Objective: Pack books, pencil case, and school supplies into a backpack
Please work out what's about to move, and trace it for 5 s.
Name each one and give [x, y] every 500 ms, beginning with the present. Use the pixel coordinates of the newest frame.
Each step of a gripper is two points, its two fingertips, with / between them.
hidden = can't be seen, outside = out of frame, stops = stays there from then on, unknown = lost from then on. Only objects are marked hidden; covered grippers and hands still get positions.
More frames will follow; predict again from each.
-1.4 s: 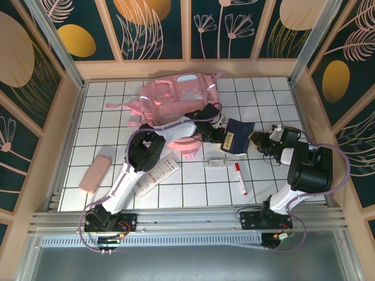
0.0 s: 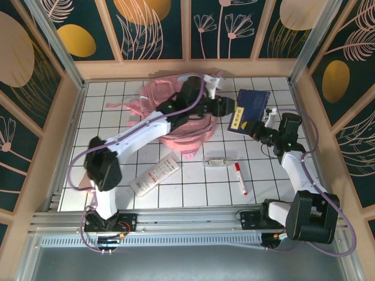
dark blue book: [249, 112] [228, 109] [208, 106] [191, 104] [202, 106] [216, 109] [244, 116] [250, 116] [249, 117] [248, 117] [238, 122]
robot's left gripper: [230, 103]/[236, 103] [191, 109]/[198, 108] [189, 114]/[189, 114] [185, 110]/[185, 110] [182, 111]/[184, 108] [170, 115]/[183, 123] [193, 130]/[197, 139] [198, 128]/[201, 134] [198, 126]/[199, 127] [200, 123]/[204, 130] [200, 129]/[200, 129]
robot's right gripper: [242, 124]/[243, 124] [211, 122]/[211, 121] [201, 126]/[200, 124] [205, 120]/[205, 119] [206, 119]/[206, 119] [224, 120]/[224, 121] [250, 124]/[250, 125] [255, 124]/[256, 124] stops

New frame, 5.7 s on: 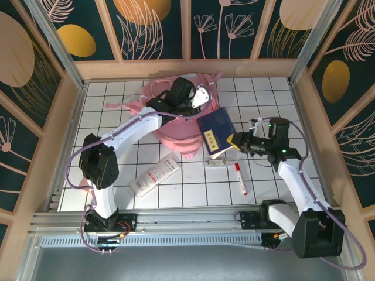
dark blue book: [217, 132] [192, 134] [182, 115] [179, 112] [179, 111] [182, 112] hidden hidden hidden hidden hidden
pink backpack: [180, 111] [182, 119] [183, 121] [184, 121] [185, 122] [188, 123] [189, 124] [187, 126] [186, 124] [183, 121] [183, 120]
flat white printed packet: [155, 175] [153, 177] [153, 178] [153, 178] [153, 178] [152, 179] [152, 179] [149, 181] stops
robot's left gripper: [198, 102]/[198, 102] [199, 92]/[199, 92] [201, 91]/[201, 91] [203, 92]/[203, 92] [199, 95]/[199, 95] [197, 98]/[197, 98] [202, 108]/[202, 109] [200, 125]/[200, 125] [202, 125]/[202, 125] [185, 119]/[192, 137] [191, 131]/[192, 131]
robot's right gripper: [228, 138]/[228, 139] [201, 139]/[201, 140] [193, 119]/[193, 120] [185, 114]/[185, 115] [188, 111]/[190, 117] [199, 117]/[205, 124] [217, 125]/[226, 132] [214, 115]/[221, 135] [199, 116]/[200, 117] [199, 113]/[200, 116] [203, 114]/[207, 125]

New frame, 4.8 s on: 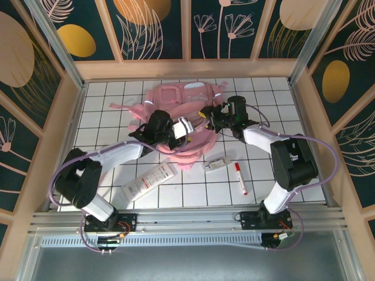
pink backpack: [183, 121] [183, 120] [183, 120] [183, 120] [182, 121] [182, 121] [181, 121] [176, 119] [172, 117] stops
robot's left gripper: [187, 129]/[191, 137] [189, 126]/[189, 127] [189, 121]/[189, 121] [186, 123]/[186, 123] [186, 125]/[186, 125] [186, 125]/[186, 125] [186, 125]/[186, 125] [185, 126]/[185, 126] [185, 130]/[186, 131] [178, 122]/[178, 122] [184, 125]/[189, 136]
robot's right gripper: [198, 112]/[200, 117] [212, 119]/[221, 133] [210, 119]/[215, 130] [204, 114]/[210, 128] [205, 113]/[209, 120] [202, 117]/[207, 126] [202, 121]/[206, 129] [200, 121]/[200, 122] [197, 104]/[197, 104] [201, 106]/[200, 109] [211, 104]/[211, 110]

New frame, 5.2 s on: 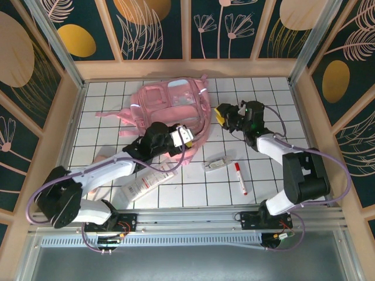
pink backpack: [172, 117] [172, 117] [172, 117] [172, 117] [176, 117] [186, 118] [186, 118] [186, 118] [186, 117] stops
robot's left gripper: [184, 129]/[191, 141] [139, 121]/[152, 121] [130, 132]/[140, 125] [140, 137]/[148, 131] [152, 139]/[156, 136] [166, 138]/[171, 135] [144, 136]/[149, 134] [149, 139]/[153, 137] [150, 135]/[155, 134] [156, 136]/[161, 136] [161, 133]/[168, 136]
robot's right gripper: [215, 108]/[217, 114] [207, 113]/[214, 114] [185, 115]/[199, 112] [200, 119]/[210, 122] [204, 127]/[204, 127] [223, 119]/[225, 121] [184, 113]/[193, 110] [171, 135]/[180, 127] [178, 128]/[178, 128] [178, 117]/[179, 117] [186, 112]/[186, 112]

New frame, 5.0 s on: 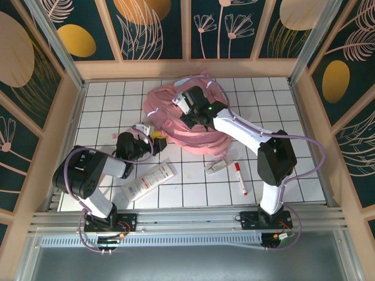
robot's left gripper: [162, 133]/[168, 136] [161, 142]/[168, 145] [164, 135]/[171, 140] [166, 136]/[171, 140] [165, 132]/[169, 133] [167, 134]/[167, 134] [169, 136]/[169, 136] [169, 139]/[171, 141] [169, 144]/[173, 147] [166, 136]/[169, 137] [168, 140]/[168, 140]

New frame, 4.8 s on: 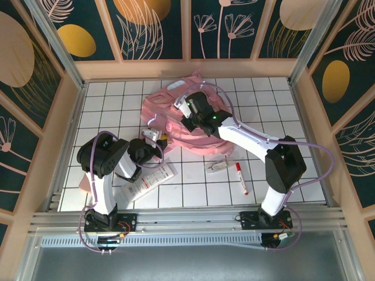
pink backpack: [188, 116] [188, 115] [185, 114] [176, 110] [176, 111] [177, 110] [177, 109] [178, 108] [180, 108] stops
robot's left gripper: [168, 137]/[168, 137] [171, 142]/[171, 143] [180, 146]/[180, 146] [199, 155]/[199, 155] [207, 159]/[208, 166] [181, 145]/[183, 157] [178, 139]/[180, 150] [171, 138]/[171, 138] [179, 136]/[179, 136] [171, 131]/[174, 146] [174, 130]/[175, 145]
robot's right gripper: [184, 113]/[185, 113] [185, 113]/[186, 112] [183, 114]/[183, 114] [172, 114]/[172, 113] [171, 117]/[171, 117] [180, 115]/[186, 111] [205, 127]/[213, 126] [193, 141]/[200, 140] [189, 146]/[197, 145] [184, 145]/[192, 144] [190, 141]/[190, 141]

